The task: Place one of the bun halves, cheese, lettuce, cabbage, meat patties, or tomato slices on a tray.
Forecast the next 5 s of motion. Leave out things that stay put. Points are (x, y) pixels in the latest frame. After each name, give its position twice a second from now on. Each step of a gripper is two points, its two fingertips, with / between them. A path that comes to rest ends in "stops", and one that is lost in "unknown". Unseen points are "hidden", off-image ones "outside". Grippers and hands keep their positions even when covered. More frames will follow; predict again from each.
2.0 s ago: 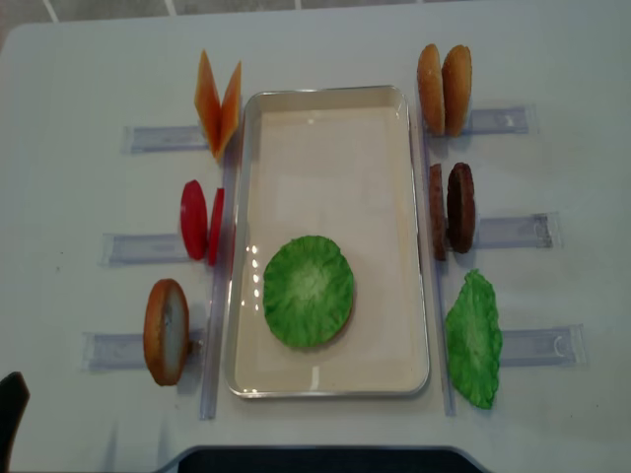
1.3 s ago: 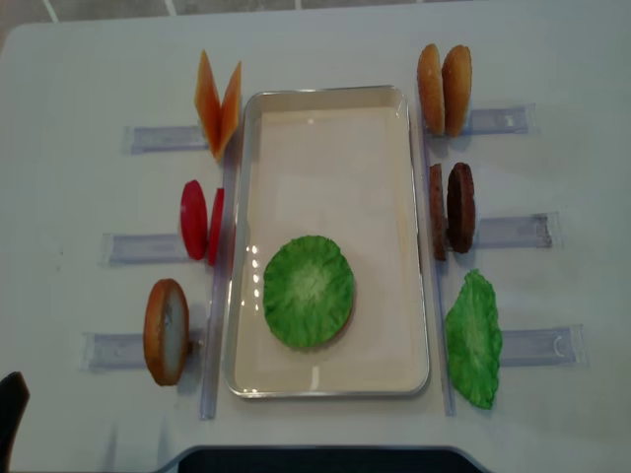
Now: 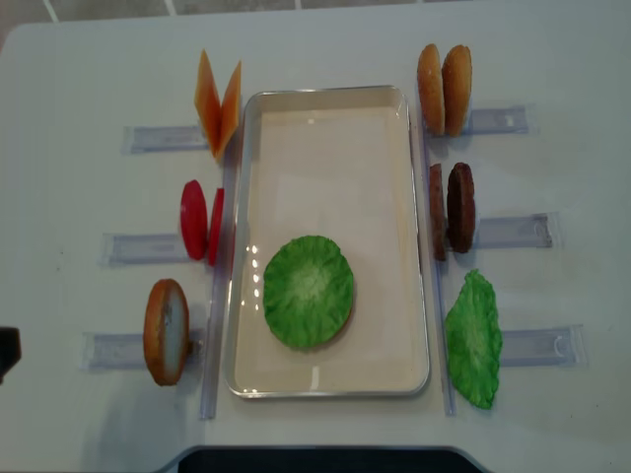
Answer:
robot's left gripper: outside/(11, 339) outside/(36, 251) outside/(54, 218) (25, 188)/(79, 180) (75, 176)/(127, 167) (160, 185)/(213, 177) (191, 196)/(244, 189) (198, 218)/(249, 214) (194, 226)/(244, 226) (209, 231)/(224, 232) (215, 224)/(220, 224)

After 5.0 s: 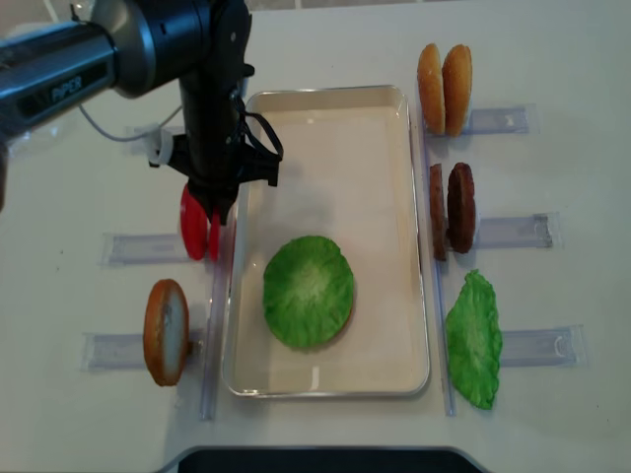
red tomato slice: (215, 221) (233, 199) (274, 255) (296, 261) (317, 289) (318, 295) (320, 298) (318, 299) (314, 295) stops
robot's left gripper: (214, 226)/(219, 226) (235, 198)/(241, 197) (284, 246)/(289, 244) (308, 253)/(312, 251) (333, 279)/(337, 277) (333, 288)/(337, 286) (333, 291)/(337, 290) (320, 291)/(339, 287) (301, 249)/(332, 244) (231, 214)/(266, 213) (79, 193)/(118, 191)

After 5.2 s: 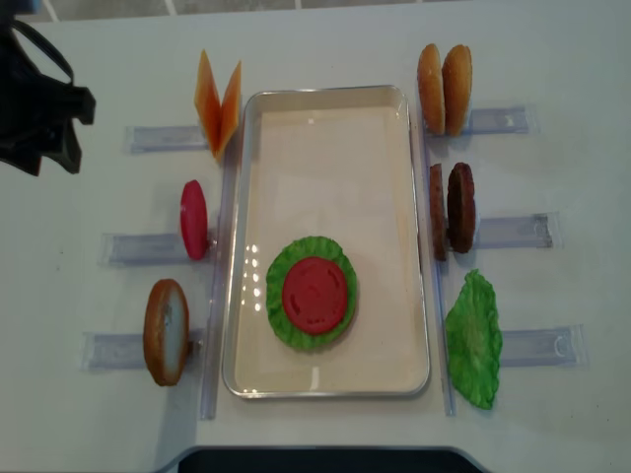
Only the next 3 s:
robot's left gripper: (15, 184)/(57, 180) outside/(36, 275) outside/(38, 372) outside/(24, 362) outside/(3, 360) stops

